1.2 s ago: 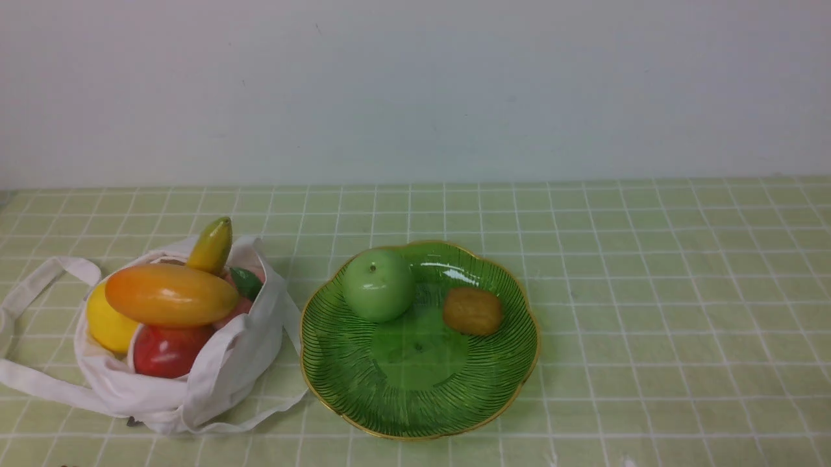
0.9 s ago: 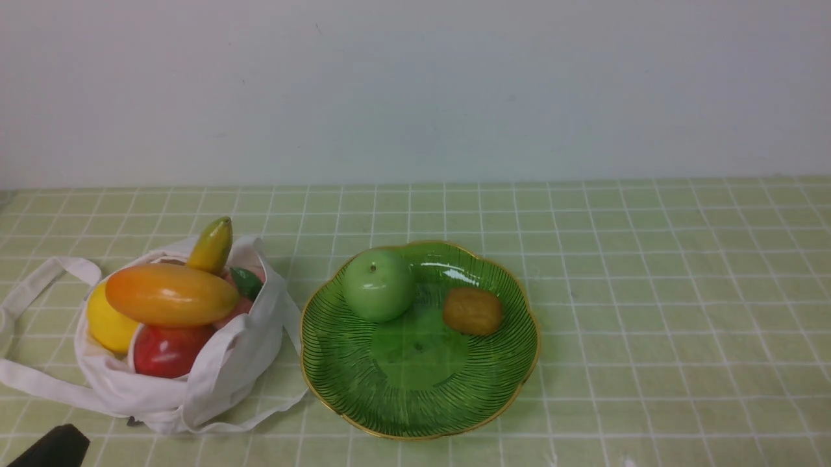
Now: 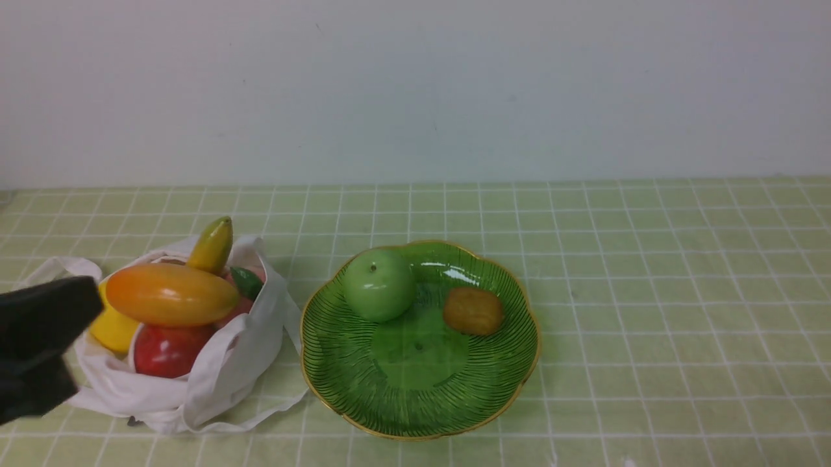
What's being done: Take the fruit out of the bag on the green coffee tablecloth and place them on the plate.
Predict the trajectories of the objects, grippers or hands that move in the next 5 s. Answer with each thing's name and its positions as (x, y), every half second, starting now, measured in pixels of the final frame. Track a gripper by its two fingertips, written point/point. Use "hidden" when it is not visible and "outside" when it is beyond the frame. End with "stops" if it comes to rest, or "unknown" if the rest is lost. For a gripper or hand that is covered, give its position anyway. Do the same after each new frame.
orange mango: (171, 294) (171, 294) (171, 294) (171, 294) (169, 297) (161, 298) (153, 272) (250, 282) (412, 339) (406, 383) (410, 363)
robot's left gripper: (91, 290)/(91, 290) (103, 257)/(103, 257) (126, 229)/(126, 229) (142, 236)/(158, 254) (179, 257)/(187, 305) (179, 277)/(182, 321) (165, 267)/(177, 308) (333, 229)/(351, 277) (422, 311)/(446, 356) (398, 282)/(427, 318) (283, 161)/(283, 161)

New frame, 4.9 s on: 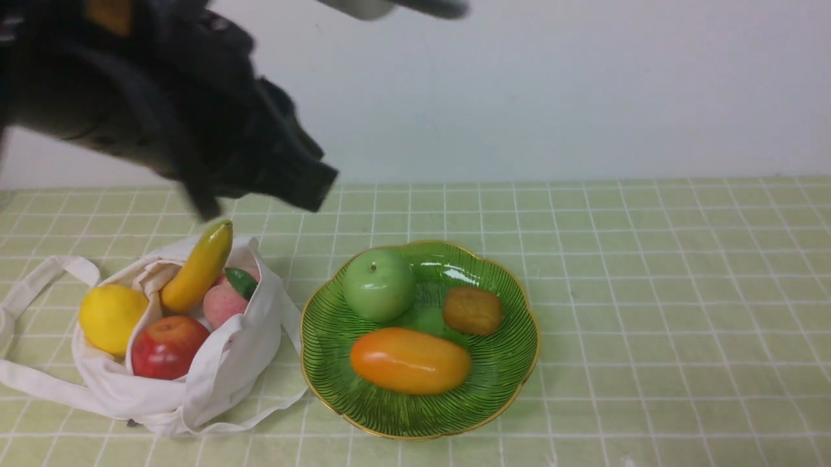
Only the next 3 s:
robot's left gripper: (322, 163)/(322, 163) (134, 301)/(134, 301) (16, 392)/(16, 392) (78, 455)/(78, 455) outside stops

